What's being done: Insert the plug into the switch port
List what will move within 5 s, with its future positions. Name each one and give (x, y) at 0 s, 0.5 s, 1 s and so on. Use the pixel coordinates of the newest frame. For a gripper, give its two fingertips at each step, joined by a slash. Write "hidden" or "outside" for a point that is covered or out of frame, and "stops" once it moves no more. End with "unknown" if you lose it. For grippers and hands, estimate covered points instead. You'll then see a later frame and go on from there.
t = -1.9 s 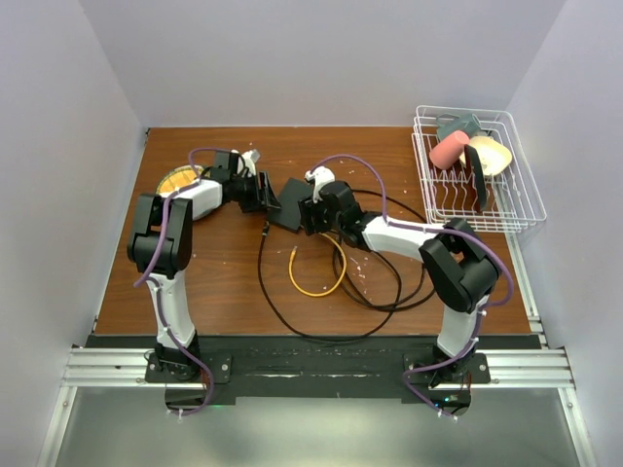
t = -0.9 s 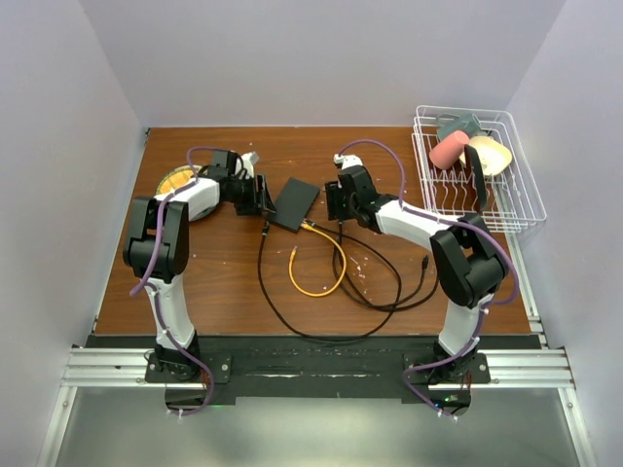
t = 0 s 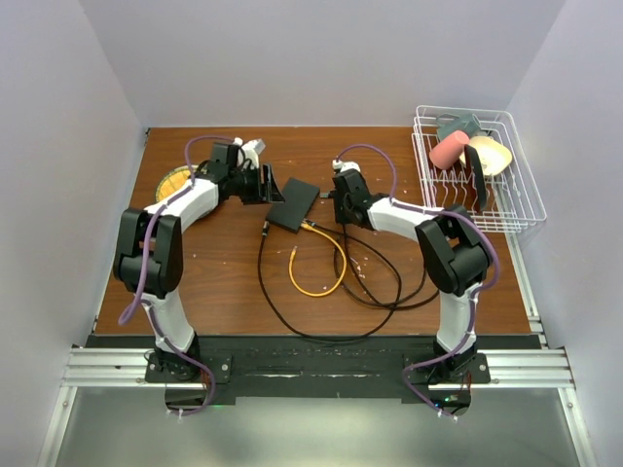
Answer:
yellow network cable: (319, 264) (284, 268) (280, 268) stops
black network cable: (386, 249) (391, 227) (398, 207) (409, 197) (400, 227) (399, 257) (399, 257) (394, 258) (389, 251) (386, 247) (386, 246)
black network cable: (378, 283) (378, 260) (381, 273) (388, 292) (394, 297) (408, 299) stops
black network cable: (329, 283) (321, 279) (321, 272) (323, 270) (328, 278) (328, 281) stops
robot's left gripper: (270, 201)/(283, 200) (269, 194)/(282, 193) (270, 192)/(283, 191) (270, 191)/(284, 191) (279, 187)/(291, 186) (317, 187)/(324, 186) (322, 190)/(328, 189) (329, 190)/(330, 190) (313, 179)/(313, 179) (314, 170)/(315, 171) (315, 170)/(315, 171)
robot's right gripper: (341, 215)/(342, 215) (374, 144)/(374, 144) (434, 110)/(434, 110) (481, 82)/(481, 82) (351, 160)/(351, 160) (330, 200)/(330, 200) (329, 199)/(329, 199) (325, 202)/(334, 197) (332, 176)/(344, 169) (321, 184)/(323, 179) (320, 184)/(317, 184)

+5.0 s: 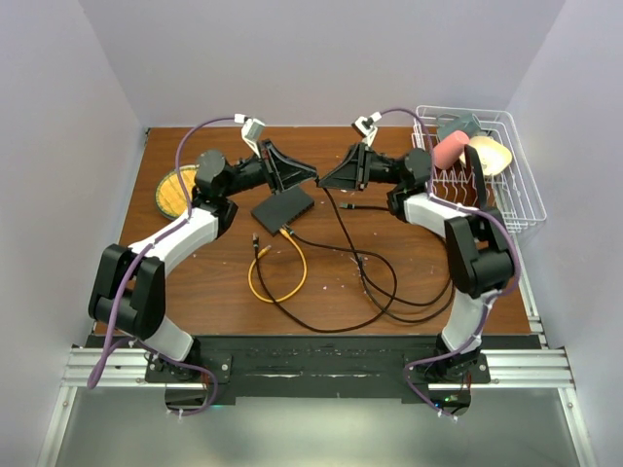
black network cable: (386, 246) (386, 246) (386, 246) (386, 245) (386, 241) (392, 249) (395, 260) (396, 267) (395, 269) (390, 271) (388, 272)
robot's left gripper: (315, 170)/(315, 171) (314, 170)/(314, 171) (316, 169)/(316, 169) (316, 166)/(317, 168) (313, 159)/(323, 173) (278, 145)/(302, 153) (254, 165)/(279, 164) (262, 183)/(284, 179) (262, 181)/(283, 178) (270, 197)/(285, 194) (273, 200)/(283, 198)
robot's right gripper: (320, 184)/(317, 184) (319, 185)/(317, 187) (319, 186)/(318, 186) (320, 185)/(320, 185) (318, 176)/(318, 176) (333, 186)/(333, 186) (332, 205)/(332, 205) (324, 220)/(324, 220) (316, 227)/(316, 227) (309, 235)/(309, 235) (308, 233)/(308, 233)

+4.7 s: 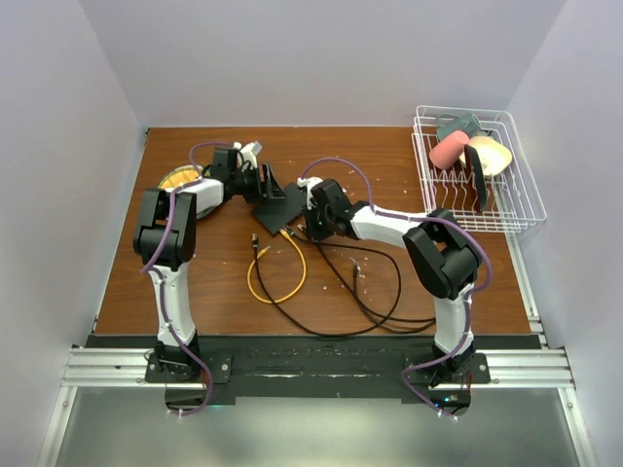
robot's right gripper: (309, 235)/(309, 235) (308, 234)/(308, 234) (307, 234)/(307, 234) (307, 232)/(307, 232) (306, 232)/(306, 232) (305, 232)/(305, 232) (303, 233)/(303, 233) (300, 231)/(300, 231) stops

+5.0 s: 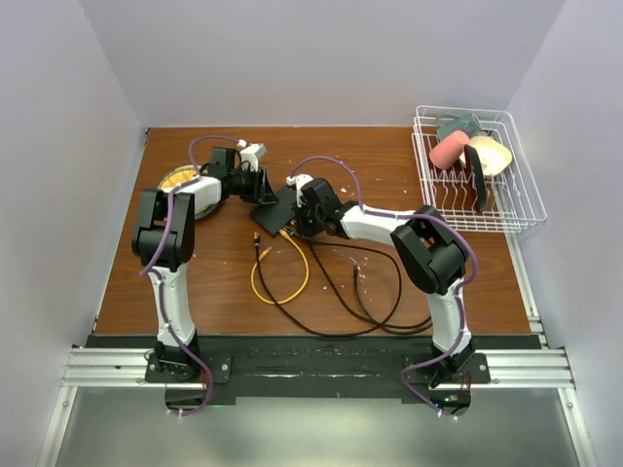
black network switch: (278, 209) (277, 210) (275, 211) (275, 211) (276, 211) (277, 213) (276, 220) stops
yellow network cable: (280, 270) (279, 271) (277, 271) (277, 271) (277, 272) (278, 273) (288, 281) stops
robot's left gripper: (273, 202)/(280, 203) (274, 202)/(281, 204) (272, 204)/(279, 206) (272, 205)/(278, 207) (272, 206)/(279, 208) (276, 206)/(283, 209) (267, 215)/(281, 216) (246, 218)/(270, 216) (245, 203)/(270, 201) (263, 203)/(286, 203) (267, 207)/(290, 207)
robot's right gripper: (298, 229)/(298, 229) (297, 230)/(297, 230) (296, 231)/(296, 230) (295, 230)/(295, 230) (295, 229)/(295, 229) (297, 232)/(297, 232) (296, 236)/(299, 234) (291, 228)/(313, 217) (315, 211)/(345, 198) (334, 251)/(359, 242) (341, 272)/(360, 266)

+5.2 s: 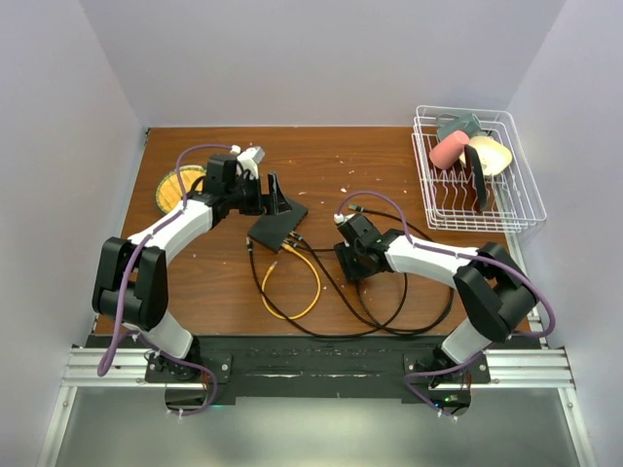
black network cable: (406, 309) (402, 300) (383, 276) (383, 275) (383, 275) (383, 274) (383, 274) (382, 272) (371, 250) (367, 232) (366, 230)
robot's left gripper: (267, 207)/(290, 207) (268, 207)/(290, 207) (305, 211)/(321, 213) (311, 211)/(323, 212) (316, 226)/(327, 227) (325, 234)/(333, 235) (332, 230)/(336, 231) (334, 227)/(335, 227) (319, 200)/(320, 200) (324, 196)/(324, 196) (327, 195)/(327, 195)
robot's right gripper: (347, 278)/(360, 274) (351, 273)/(351, 273) (332, 242)/(332, 242) (329, 244)/(329, 243) (331, 242)/(331, 242) (333, 243)/(333, 243) (331, 242)/(331, 242) (325, 243)/(340, 236) (337, 212)/(350, 206) (327, 217)/(334, 211) (326, 214)/(330, 210)

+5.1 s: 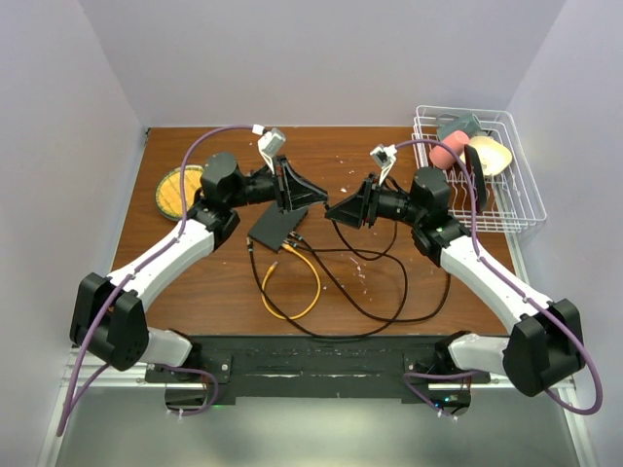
black network cable: (366, 230) (368, 234) (376, 236) (389, 235) (389, 235) (386, 232) (375, 230) (364, 230) (360, 229) stops
robot's left gripper: (327, 195)/(327, 195) (326, 198)/(326, 198) (315, 183)/(327, 200) (304, 185)/(323, 200) (296, 184)/(318, 198) (272, 182)/(298, 186) (254, 194)/(279, 191) (265, 207)/(280, 204) stops
robot's right gripper: (326, 214)/(329, 210) (327, 216)/(327, 216) (336, 214)/(336, 214) (349, 209)/(349, 209) (350, 213)/(350, 213) (336, 211)/(336, 210) (319, 217)/(319, 217) (314, 221)/(315, 221) (315, 231)/(315, 231) stops

